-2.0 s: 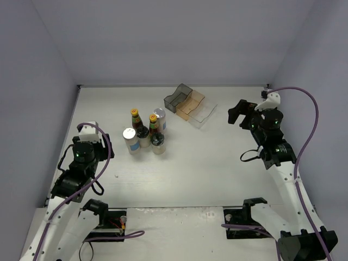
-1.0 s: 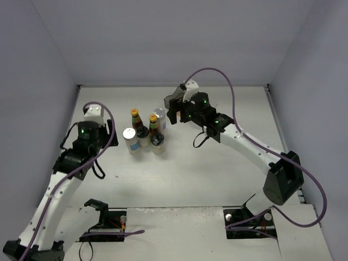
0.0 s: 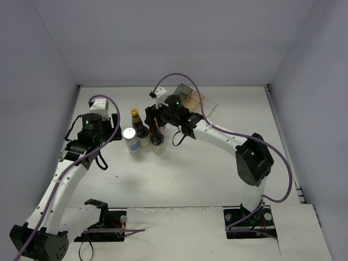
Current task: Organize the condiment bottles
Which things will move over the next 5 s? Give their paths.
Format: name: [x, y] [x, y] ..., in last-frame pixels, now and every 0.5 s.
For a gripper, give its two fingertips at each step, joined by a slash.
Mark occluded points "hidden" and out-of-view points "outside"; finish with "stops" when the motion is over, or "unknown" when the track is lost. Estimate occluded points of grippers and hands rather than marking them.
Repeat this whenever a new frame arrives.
yellow-capped sauce bottle: [154, 127] [154, 127] [163, 132] [171, 132] [180, 127] [181, 115] [184, 90] [182, 85] [182, 83] [184, 86] [184, 86]
robot's right gripper: [145, 123]/[153, 116] [147, 120]/[152, 117] [153, 122]/[158, 119] [165, 122]/[170, 119] [174, 117]/[180, 114] [175, 101]/[180, 99] [178, 75]/[183, 73] [176, 72]/[181, 70] [176, 70]/[181, 68] [178, 73]/[183, 71] [179, 74]/[183, 72]

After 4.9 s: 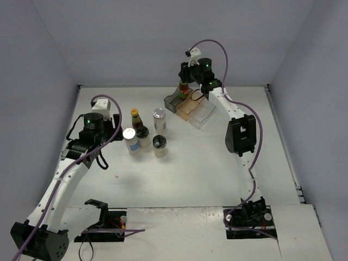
yellow-capped sauce bottle: [137, 121] [137, 121] [137, 121] [137, 121] [137, 121] [137, 120] [137, 110] [155, 92] [167, 87] [171, 90] [175, 95]
robot's right gripper: [179, 73]/[183, 71] [176, 75]/[186, 71] [176, 63]/[192, 55] [142, 107]/[153, 93] [129, 124]/[139, 111] [129, 118]/[133, 113] [129, 109]/[133, 104] [146, 80]/[151, 76] [161, 78]/[167, 75] [168, 85]/[173, 82] [169, 88]/[174, 85]

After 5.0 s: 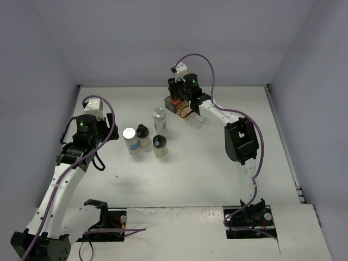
silver-lidded jar with blue label: [160, 121] [160, 121] [160, 121] [160, 121] [160, 121] [160, 121] [175, 112] [192, 101] [194, 96] stops
robot's right gripper: [169, 88]/[174, 85] [166, 87]/[174, 84] [162, 86]/[177, 78] [155, 95]/[170, 84] [150, 114]/[163, 104] [151, 120]/[162, 111] [160, 120]/[168, 114] [188, 92]/[198, 88] [191, 86]/[200, 83] [191, 89]/[201, 86] [189, 89]/[203, 85]

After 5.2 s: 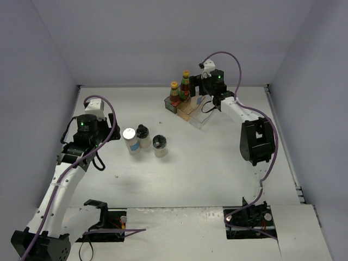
silver-lidded jar with blue label: [131, 141] [131, 141] [131, 141] [131, 141] [132, 148] [151, 155] [183, 148] [191, 141] [188, 140] stops
robot's left gripper: [105, 129]/[119, 128] [112, 129]/[127, 129] [121, 132]/[135, 133] [126, 134]/[139, 135] [128, 139]/[138, 141] [145, 145]/[154, 149] [182, 142]/[191, 149] [191, 133]/[201, 139] [187, 131]/[200, 137] [185, 125]/[199, 132] [144, 105]/[160, 107]
robot's right gripper: [189, 88]/[204, 83] [183, 90]/[200, 83] [190, 115]/[206, 108] [194, 124]/[210, 118] [194, 124]/[210, 118] [198, 122]/[215, 117] [207, 119]/[225, 117] [213, 117]/[233, 117] [213, 117]/[233, 117] [211, 118]/[230, 118] [192, 129]/[209, 123]

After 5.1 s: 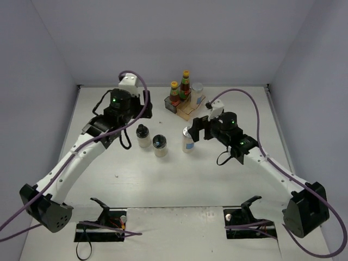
silver-lidded jar with blue label: [188, 140] [188, 140] [187, 139] [192, 108] [193, 96] [190, 100] [187, 104] stops
robot's left gripper: [136, 104]/[152, 106] [104, 120]/[121, 118] [102, 130]/[118, 128] [104, 130]/[120, 128] stops
robot's right gripper: [188, 131]/[205, 125] [180, 139]/[195, 132] [182, 138]/[191, 133] [182, 98]/[193, 94] [186, 95]/[196, 93] [183, 96]/[193, 93] [181, 101]/[190, 99] [173, 99]/[188, 94] [161, 119]/[176, 108] [156, 147]/[167, 135] [155, 153]/[164, 142]

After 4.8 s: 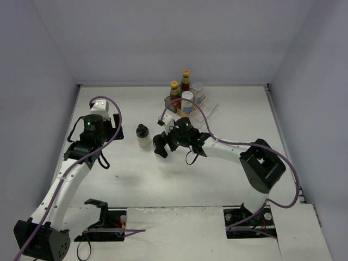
black-lidded shaker jar: [160, 146] [169, 136] [178, 126] [198, 109] [207, 104] stops
robot's right gripper: [155, 153]/[165, 140] [156, 150]/[163, 142] [167, 138]/[175, 131] [196, 106]/[207, 103] [202, 105]/[213, 104] [204, 104]/[214, 103] [204, 105]/[214, 104] [203, 100]/[219, 99] [187, 100]/[205, 94] [148, 137]/[161, 126] [135, 137]/[147, 126]

